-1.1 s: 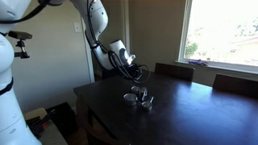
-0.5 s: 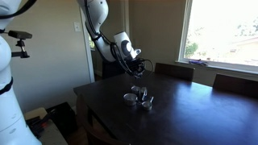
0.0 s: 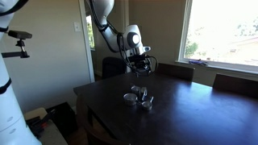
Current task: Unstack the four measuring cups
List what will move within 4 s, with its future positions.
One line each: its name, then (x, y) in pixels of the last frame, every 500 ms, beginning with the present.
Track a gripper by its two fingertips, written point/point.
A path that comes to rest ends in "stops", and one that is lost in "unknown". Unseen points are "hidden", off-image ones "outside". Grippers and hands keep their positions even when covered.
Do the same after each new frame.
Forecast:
gripper: (149, 76)/(138, 77) (150, 83)/(140, 82) (152, 87)/(141, 86) (151, 88)/(142, 88) (150, 90)/(141, 89) (146, 92)/(142, 92) (145, 90)/(145, 90) (147, 86)/(143, 86) (145, 79)/(135, 79)

